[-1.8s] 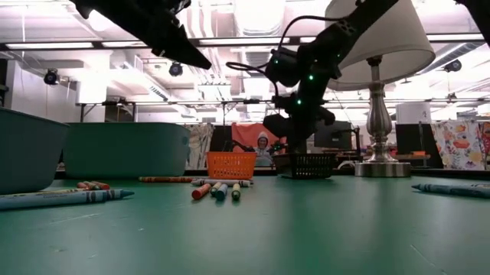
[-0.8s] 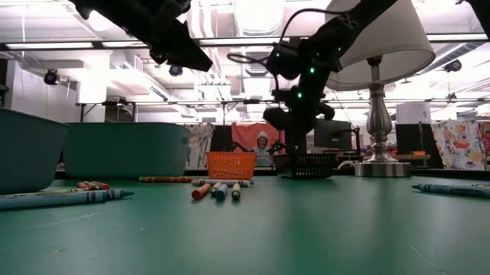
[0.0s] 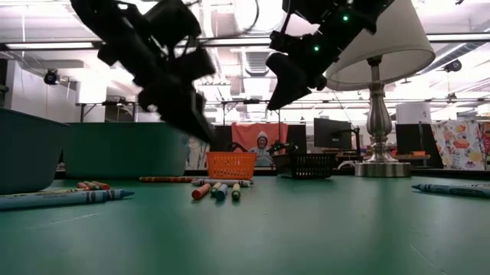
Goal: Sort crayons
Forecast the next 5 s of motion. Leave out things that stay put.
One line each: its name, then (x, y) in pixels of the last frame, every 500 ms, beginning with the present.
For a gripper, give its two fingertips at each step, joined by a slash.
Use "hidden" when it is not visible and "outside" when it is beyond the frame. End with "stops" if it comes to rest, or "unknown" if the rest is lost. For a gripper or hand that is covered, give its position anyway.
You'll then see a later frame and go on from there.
blue plastic bin: (23, 150) (23, 150) (23, 150) (23, 150) (23, 150) (23, 150) (22, 149) (16, 147) (11, 145) stops
green crayon: (91, 186) (91, 186) (91, 186) (91, 186) (91, 186) (91, 186) (90, 186) (83, 186) (77, 186) (72, 186) (70, 186)
red-orange crayon: (83, 186) (83, 186) (83, 186) (83, 186) (83, 186) (83, 186) (83, 186) (56, 188) (29, 190) stops
robot's left gripper: (214, 141)/(211, 141) (152, 167)/(142, 164) (121, 174)/(105, 171) (121, 183)/(104, 181) (129, 181)/(113, 182) (120, 171)/(103, 170) (116, 180)/(97, 179) (111, 183)/(93, 183) (113, 166)/(96, 164) (95, 125)/(79, 117) (72, 123)/(72, 123)
robot's right gripper: (270, 109)/(272, 109) (265, 104)/(268, 104) (264, 102)/(266, 102) (263, 102)/(266, 102) (263, 102)/(266, 102) (263, 102)/(266, 102) (263, 101)/(266, 102) (262, 101)/(265, 101) stops

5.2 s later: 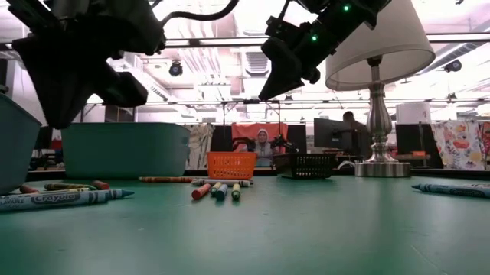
blue plastic bin: (11, 145) (9, 152) (3, 138) (3, 138) (5, 141) (8, 145) (7, 138) (2, 131) hidden hidden hidden
robot's left gripper: (59, 124)/(59, 124) (2, 121)/(2, 121) outside (80, 130)/(80, 130) (114, 156)/(110, 157) (119, 176)/(102, 179) (115, 175)/(98, 178) (117, 130)/(103, 126) (9, 107)/(8, 107) outside (92, 139)/(92, 139)

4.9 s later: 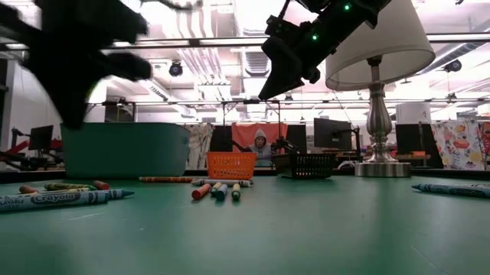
red crayon: (100, 186) (100, 186) (100, 186) (118, 159) (135, 133) (149, 112) hidden hidden hidden hidden hidden
robot's left gripper: (76, 128)/(76, 128) (109, 163)/(106, 163) (110, 184)/(92, 186) (106, 187)/(105, 187) (133, 125)/(133, 125) (138, 119)/(138, 119) (130, 145)/(130, 145) (130, 153)/(130, 153) (130, 152)/(130, 153) (142, 134)/(143, 135) (193, 86)/(194, 85)
robot's right gripper: (260, 98)/(263, 98) (261, 98)/(263, 98) (261, 98)/(263, 98) (261, 98)/(263, 98) (261, 98)/(263, 98) (252, 85)/(255, 85) (256, 90)/(258, 90) (261, 100)/(263, 99) (261, 99)/(263, 99) (266, 107)/(268, 107) (272, 112)/(274, 115)

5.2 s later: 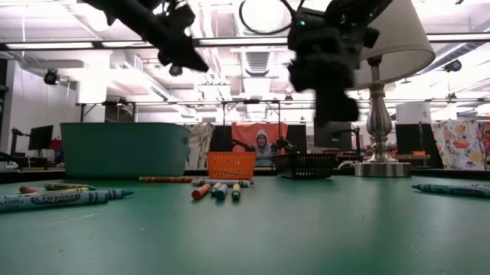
dark green crayon: hidden hidden hidden hidden hidden hidden (376, 116) (319, 112) (289, 117) (302, 130) hidden
robot's left gripper: (205, 70)/(206, 68) (219, 61)/(220, 60) (222, 51)/(222, 48) (223, 49)/(223, 46) (224, 47)/(224, 44) (224, 47)/(224, 45) (226, 49)/(226, 46) (231, 55)/(231, 52) stops
robot's right gripper: (316, 121)/(318, 125) (483, 123)/(485, 125) outside outside outside outside (431, 135)/(432, 135) (273, 87)/(273, 87) (295, 116)/(296, 116) (294, 117)/(295, 117) (298, 122)/(300, 122)

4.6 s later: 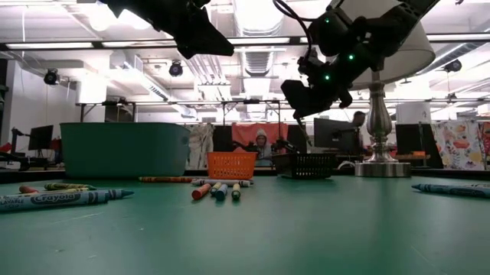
green crayon: (70, 186) (70, 186) (70, 186) (70, 186) (70, 186) (70, 186) (70, 186) (70, 186) (74, 186) (113, 152) (179, 72)
robot's left gripper: (231, 51)/(231, 49) (231, 52)/(231, 49) (222, 65)/(222, 63) (187, 99)/(187, 97) (133, 112)/(131, 108) (109, 130)/(101, 126) (102, 158)/(87, 155) (94, 184)/(78, 184) (92, 194)/(84, 195) (109, 172)/(109, 172) (209, 10)/(209, 10)
robot's right gripper: (294, 117)/(295, 117) (298, 122)/(300, 122) (276, 105)/(284, 106) (283, 97)/(288, 98) (282, 95)/(286, 96) (282, 98)/(286, 99) (279, 97)/(283, 98) (281, 100)/(285, 101) (281, 100)/(285, 101) (283, 104)/(287, 105) (243, 64)/(246, 69)

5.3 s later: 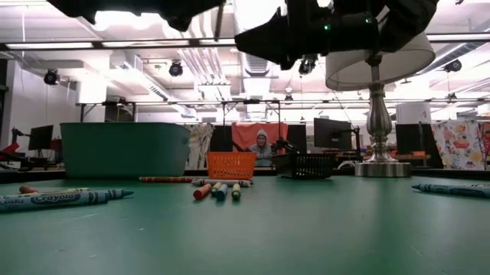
green crayon: (220, 15) (237, 20) (270, 72) (300, 127) (299, 153) hidden hidden hidden hidden hidden hidden
robot's left gripper: outside (243, 9)/(243, 9) (236, 11)/(236, 7) (213, 30)/(215, 26) (209, 40)/(211, 36) (202, 62)/(203, 59) (189, 83)/(187, 79) (158, 99)/(152, 90) (141, 100)/(133, 90) (99, 152)/(84, 148) (62, 181)/(38, 180)
robot's right gripper: (235, 41)/(237, 47) (230, 31)/(232, 38) (233, 45)/(233, 46) (304, 135)/(305, 135) (298, 151)/(305, 149) (288, 125)/(296, 124) (278, 126)/(282, 127) (280, 124)/(282, 126) (317, 138)/(318, 139) stops

